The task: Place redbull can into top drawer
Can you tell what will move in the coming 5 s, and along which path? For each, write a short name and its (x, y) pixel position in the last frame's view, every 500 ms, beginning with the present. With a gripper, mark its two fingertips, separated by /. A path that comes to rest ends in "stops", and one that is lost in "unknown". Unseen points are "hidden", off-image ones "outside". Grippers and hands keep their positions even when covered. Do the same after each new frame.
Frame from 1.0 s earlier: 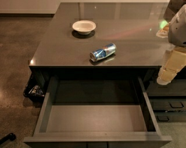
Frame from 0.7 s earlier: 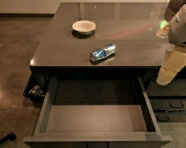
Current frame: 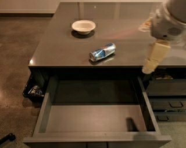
blue and silver Red Bull can: (103, 52) (103, 52) (103, 52) (103, 52) (103, 52) (103, 52) (103, 52) (102, 52) (100, 51) (98, 55) (97, 64)
robot gripper: (139, 29)/(146, 72) (130, 28)/(138, 67) (121, 27)/(130, 61) (113, 27)/(123, 58) (109, 30)/(119, 59) (105, 33)/(115, 60) (103, 38)/(113, 62) (102, 42)/(109, 60) (102, 46)/(106, 56) (101, 49)/(105, 61) (100, 56)/(103, 70)

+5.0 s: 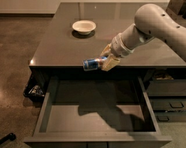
blue and silver Red Bull can: (97, 64) (97, 65) (97, 67) (97, 75) (98, 83) (96, 97) (95, 101) (94, 103) (92, 106) stops
robot gripper: (100, 56)/(103, 70) (101, 58)/(104, 72) (101, 59)/(104, 75) (102, 67)/(104, 83) (103, 76)/(104, 92) (101, 90)/(102, 104) (100, 95)/(100, 108) (99, 97)/(98, 110) (96, 100)/(96, 112) (96, 99)/(96, 112) (97, 97)/(95, 112)

